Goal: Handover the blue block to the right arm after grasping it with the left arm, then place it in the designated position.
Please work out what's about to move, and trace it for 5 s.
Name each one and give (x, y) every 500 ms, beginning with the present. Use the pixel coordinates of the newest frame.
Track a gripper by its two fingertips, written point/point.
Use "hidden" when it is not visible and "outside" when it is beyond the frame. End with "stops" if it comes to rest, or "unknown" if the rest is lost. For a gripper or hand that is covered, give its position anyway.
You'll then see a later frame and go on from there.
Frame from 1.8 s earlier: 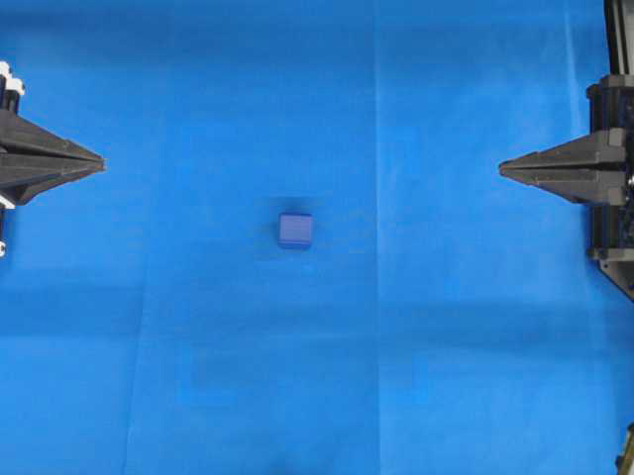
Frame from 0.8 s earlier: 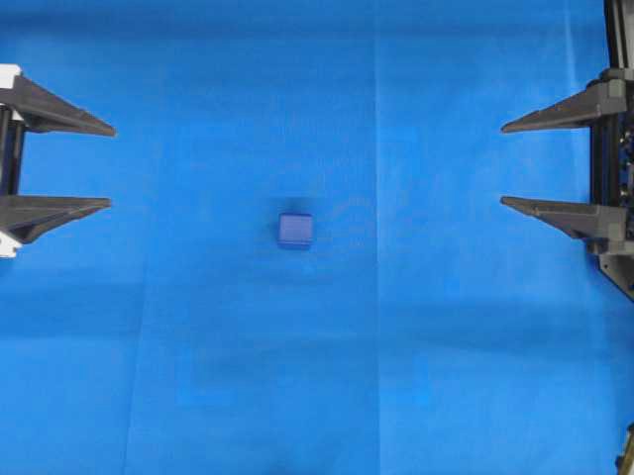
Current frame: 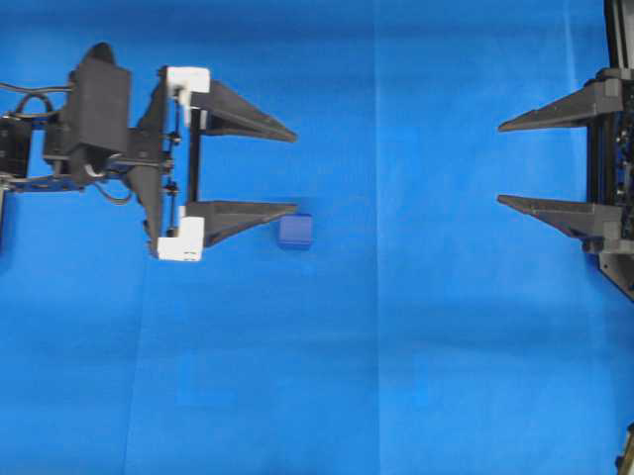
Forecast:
robot's left gripper: (299, 127)/(296, 218) (318, 151)/(319, 233) (309, 182)/(313, 258) (311, 182)/(315, 259) (311, 182)/(314, 259) (312, 182)/(316, 259) (305, 190)/(309, 262) (297, 204)/(302, 268) (301, 207)/(306, 267) (303, 221)/(306, 253) (296, 220)/(299, 254)
robot's right gripper: (510, 210)/(505, 118) (509, 210)/(505, 118) (508, 210)/(504, 119) (507, 211)/(503, 120) (506, 211)/(501, 120) (505, 212)/(500, 121) (501, 213)/(497, 122) stops

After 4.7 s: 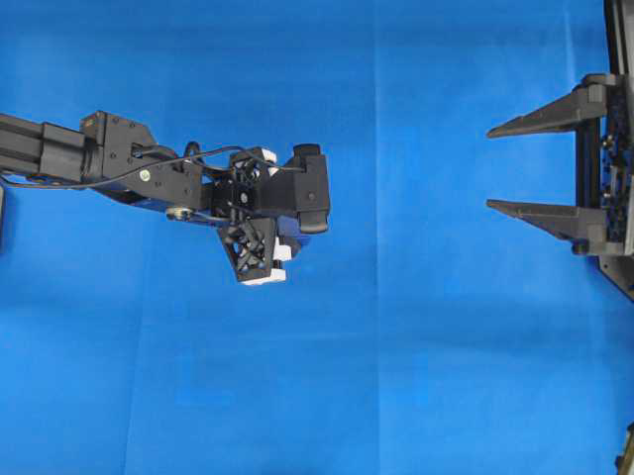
blue block: (294, 228) (289, 229) (288, 220) (287, 218) (286, 216) (285, 214) (285, 214) (286, 209) (277, 193) (269, 189) (266, 187)
robot's left gripper: (301, 221)/(304, 254) (299, 222)/(301, 258) (303, 209)/(304, 250) (301, 203)/(302, 246) (301, 203)/(302, 246) (301, 203)/(302, 246) (301, 203)/(302, 246) (302, 200)/(303, 243) (296, 180)/(294, 226) (286, 173)/(283, 220) (287, 171)/(284, 219)
robot's right gripper: (498, 214)/(493, 124) (498, 214)/(493, 125) (497, 215)/(492, 126) (495, 217)/(490, 129) (495, 216)/(490, 128) (495, 217)/(490, 128) (495, 217)/(489, 128) (495, 217)/(489, 129) (495, 217)/(489, 127) (489, 223)/(482, 130) (470, 229)/(467, 143)

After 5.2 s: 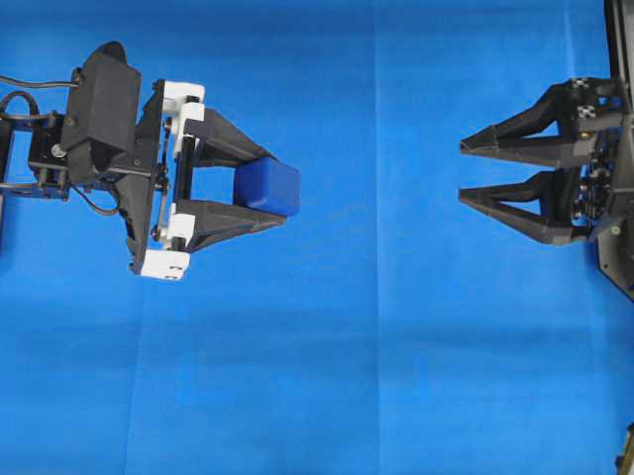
blue block: (266, 187) (266, 187) (266, 187) (266, 187) (266, 187) (267, 187) (267, 189) (267, 191) (267, 198) (267, 198) (273, 199)
robot's left gripper: (287, 172)/(284, 219) (287, 171)/(284, 218) (287, 172)/(284, 219) (287, 172)/(284, 219) (287, 172)/(284, 219) (286, 172)/(284, 219) (286, 174)/(284, 221) (286, 177)/(283, 224) (285, 182)/(281, 230) (286, 182)/(282, 230) (289, 155)/(283, 245)
robot's right gripper: (467, 222)/(467, 147) (467, 217)/(470, 150) (467, 217)/(470, 150) (464, 218)/(466, 151) (415, 229)/(409, 168) (336, 235)/(314, 178) (276, 236)/(244, 183) (266, 225)/(235, 176) (260, 207)/(245, 183) stops

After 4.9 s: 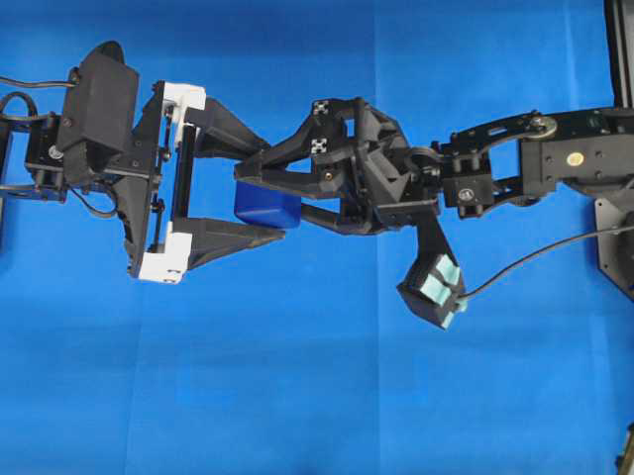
blue block: (267, 200) (300, 196) (390, 188) (391, 193) (396, 185) (397, 180) (397, 179) (397, 179) (397, 177) (412, 180) (419, 185)
robot's left gripper: (289, 155)/(283, 245) (277, 150)/(270, 242) (245, 144)/(236, 236) stops
robot's right gripper: (259, 207)/(245, 184) (291, 202)/(279, 178) (377, 192)/(370, 168) (379, 202)/(372, 170) (384, 209)/(380, 167) (384, 208)/(381, 168) (384, 208)/(381, 168) (384, 207)/(382, 166) (384, 206)/(382, 166) (397, 204)/(399, 167) (406, 211)/(409, 175)

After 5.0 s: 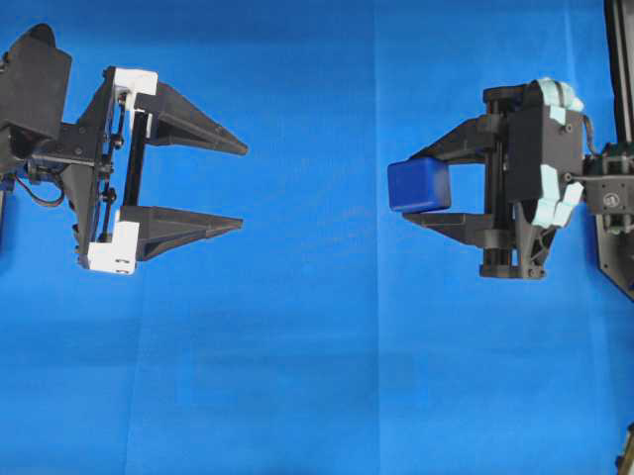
blue block: (419, 185) (417, 186) (365, 196) (313, 205) (275, 207) (269, 211) (266, 222) (266, 223) (265, 224) (258, 226) (255, 227)
robot's right gripper: (407, 211)/(409, 175) (405, 212)/(408, 175) (361, 234)/(362, 200) (305, 234)/(307, 203) (269, 228)/(272, 200) (263, 233)/(266, 207) (263, 246)/(265, 221) (265, 247)/(267, 222) (264, 263)/(272, 203) (266, 259)/(275, 203) (281, 239)/(292, 173)

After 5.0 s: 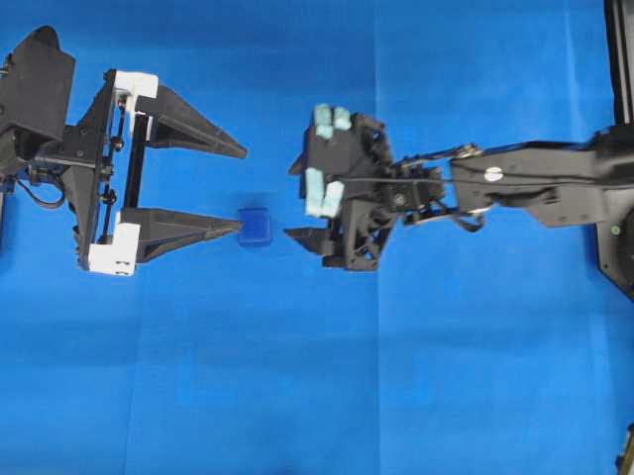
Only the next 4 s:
robot's right gripper: (281, 238)/(292, 173) (332, 201)/(348, 129) (384, 186)/(402, 111) (401, 184)/(416, 108) (448, 187)/(449, 106) (425, 201)/(423, 122) stops

